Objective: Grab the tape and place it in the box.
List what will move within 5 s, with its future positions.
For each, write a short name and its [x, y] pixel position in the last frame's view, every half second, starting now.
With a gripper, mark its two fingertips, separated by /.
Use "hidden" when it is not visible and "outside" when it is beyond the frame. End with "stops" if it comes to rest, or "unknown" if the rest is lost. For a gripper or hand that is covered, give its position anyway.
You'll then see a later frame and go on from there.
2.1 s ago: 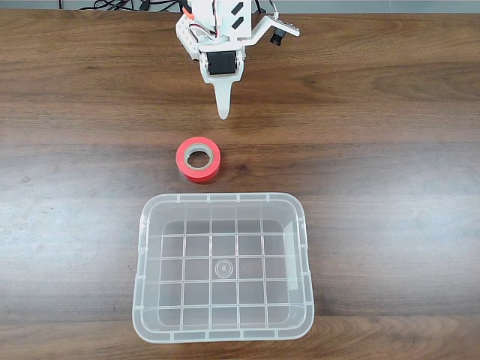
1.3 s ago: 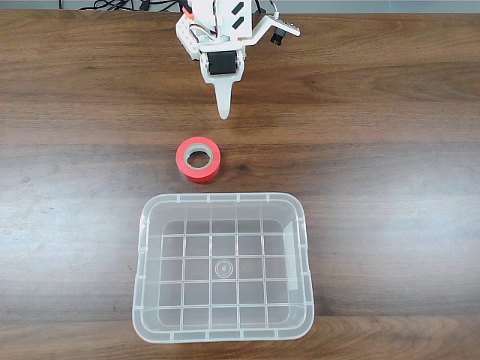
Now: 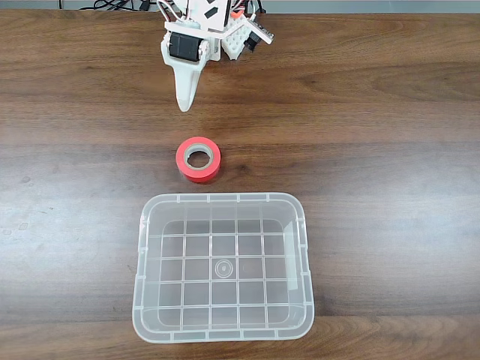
red tape roll: [199, 159] [199, 159] [199, 159] [199, 159] [198, 157] [197, 153] [197, 151] [204, 142] [212, 139] [218, 143] [231, 229]
gripper: [184, 112]/[184, 112] [191, 96]/[191, 96] [193, 123]/[193, 123] [195, 136]/[194, 142] [197, 136]/[195, 148] [198, 139]/[197, 152] [198, 138]/[198, 141] [195, 135]/[195, 139] [217, 110]/[217, 114] [218, 121]/[219, 124] [223, 214]/[223, 218]

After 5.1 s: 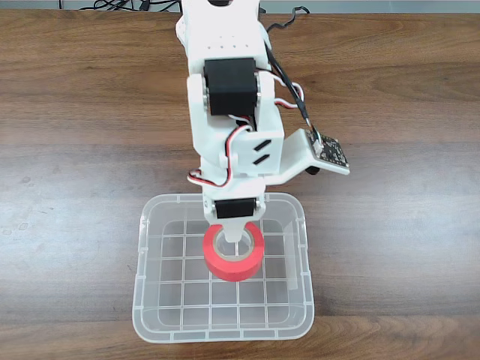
red tape roll: [233, 250] [246, 268] [245, 271] [244, 273] stops
gripper: [230, 229]/[231, 233] [243, 241]/[244, 249] [237, 242]/[239, 256] [232, 224]/[233, 227] [231, 142]/[231, 142] [220, 67]/[220, 67] [219, 112]/[219, 112] [220, 124]/[220, 124] stops

